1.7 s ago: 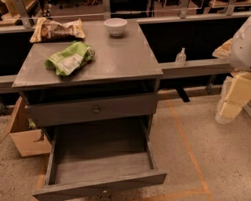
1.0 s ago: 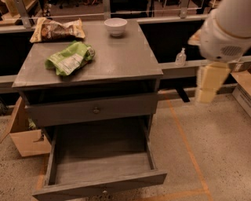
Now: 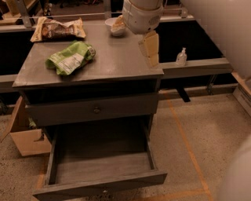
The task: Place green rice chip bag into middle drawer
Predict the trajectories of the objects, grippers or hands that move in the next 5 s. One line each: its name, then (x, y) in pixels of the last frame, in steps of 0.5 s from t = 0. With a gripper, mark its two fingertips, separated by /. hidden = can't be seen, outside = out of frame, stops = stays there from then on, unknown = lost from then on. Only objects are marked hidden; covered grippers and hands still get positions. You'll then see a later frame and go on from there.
green rice chip bag: (70, 58) (70, 58) (70, 58) (70, 58) (70, 58) (70, 58) (70, 58) (70, 58) (69, 59) (68, 60) (66, 61)
robot gripper: (111, 31)/(153, 68) (96, 25)/(142, 60) (91, 24)/(136, 58) (89, 23)/(132, 59) (85, 22)/(124, 58) (79, 24)/(115, 58) (68, 26)/(105, 60) (56, 29)/(95, 62) (54, 38)/(88, 64) (56, 48)/(82, 66) (59, 58)/(76, 67)

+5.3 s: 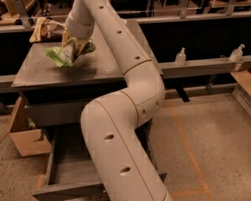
green rice chip bag: (70, 52) (69, 38) (66, 38) (46, 31) (22, 16) (20, 5) hidden hidden hidden hidden hidden
robot gripper: (65, 49)/(75, 57) (65, 35)/(76, 44) (62, 34)/(73, 44) (40, 26)/(51, 36) (7, 9)/(18, 19) outside outside outside outside outside outside

